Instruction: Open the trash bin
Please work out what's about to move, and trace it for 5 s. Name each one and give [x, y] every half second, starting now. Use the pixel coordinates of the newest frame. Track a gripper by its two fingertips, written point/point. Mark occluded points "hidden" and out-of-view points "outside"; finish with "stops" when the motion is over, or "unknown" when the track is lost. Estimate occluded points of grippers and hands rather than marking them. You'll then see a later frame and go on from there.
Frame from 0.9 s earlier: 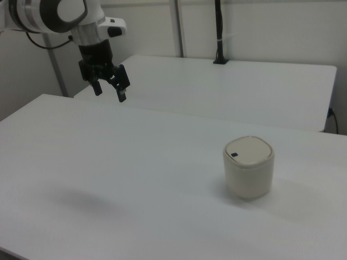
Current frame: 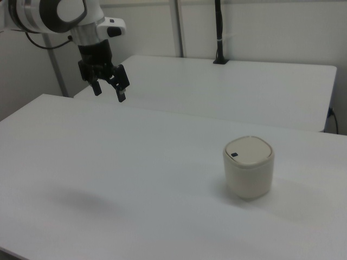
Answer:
gripper: [122, 100]/[100, 95] [122, 101]/[100, 95] [124, 101]/[102, 95] [156, 98]/[136, 94] [188, 104]/[186, 103] [224, 128]/[224, 127] [238, 149]/[238, 148] [240, 152]/[240, 151] [240, 149]/[240, 149] [216, 118]/[216, 118] [158, 107]/[158, 106]

